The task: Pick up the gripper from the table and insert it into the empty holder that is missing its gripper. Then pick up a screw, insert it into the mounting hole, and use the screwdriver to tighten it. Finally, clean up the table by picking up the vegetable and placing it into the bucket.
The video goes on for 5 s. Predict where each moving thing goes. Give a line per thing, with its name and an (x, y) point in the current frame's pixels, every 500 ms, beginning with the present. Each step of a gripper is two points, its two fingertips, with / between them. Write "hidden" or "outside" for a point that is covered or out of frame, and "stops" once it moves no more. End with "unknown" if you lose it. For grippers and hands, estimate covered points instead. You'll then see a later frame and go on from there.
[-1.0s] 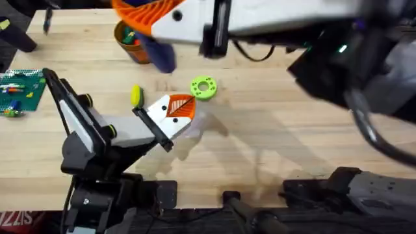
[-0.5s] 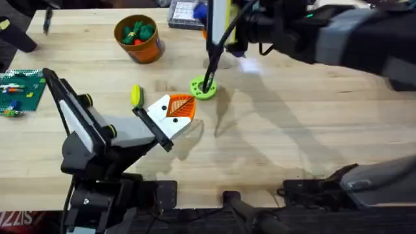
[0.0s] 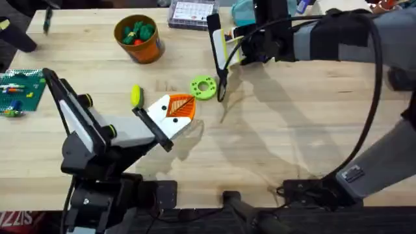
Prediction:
yellow and green toy corn: (137, 97) (137, 97) (137, 97) (137, 97) (137, 97) (137, 97) (137, 97) (138, 97) (138, 97) (135, 69) (133, 44)
left gripper: (193, 96)/(195, 98) (191, 94)/(197, 101) (179, 83)/(204, 108) (162, 79)/(189, 93) (146, 74)/(173, 78) (133, 77)/(163, 74) (123, 90)/(161, 87) (123, 96)/(156, 94) (129, 98)/(149, 96) (128, 70)/(142, 69) (127, 45)/(141, 43)
right gripper: (231, 57)/(231, 44) (231, 61)/(232, 43) (230, 72)/(238, 34) (251, 68)/(265, 36) (273, 63)/(292, 39) (286, 61)/(308, 41) (286, 62)/(308, 42) (286, 62)/(308, 42) (286, 61)/(309, 41) stops

